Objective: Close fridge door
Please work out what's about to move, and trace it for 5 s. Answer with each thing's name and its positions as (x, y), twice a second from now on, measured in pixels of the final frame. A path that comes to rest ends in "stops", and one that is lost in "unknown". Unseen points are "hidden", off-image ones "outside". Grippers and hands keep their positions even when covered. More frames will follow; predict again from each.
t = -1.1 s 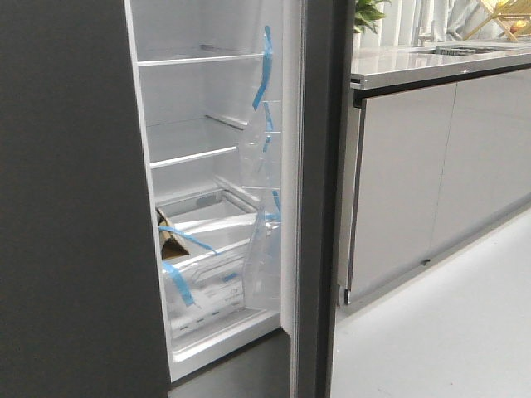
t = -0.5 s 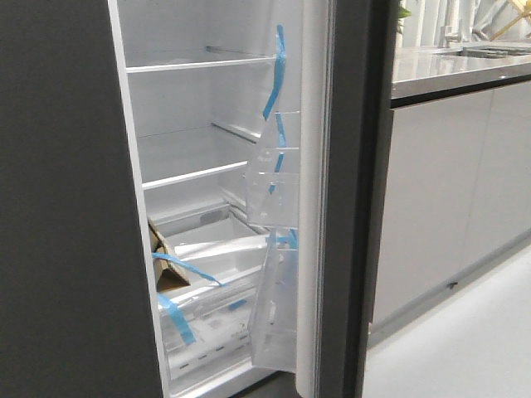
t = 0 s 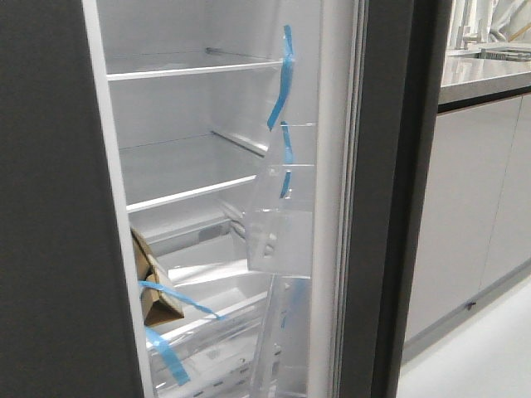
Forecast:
dark gray fridge door: (363, 199) (381, 201) (386, 204) (391, 207) (394, 207) (395, 207) (396, 207) (396, 207) (396, 207) (389, 207) (318, 203)

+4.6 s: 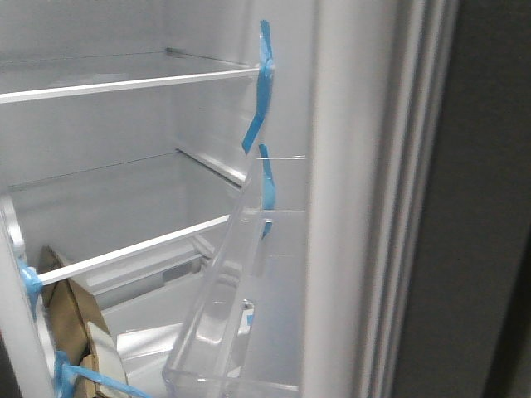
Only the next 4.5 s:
dark gray fridge door: (387, 207) (301, 202) (214, 196) (190, 195) stops

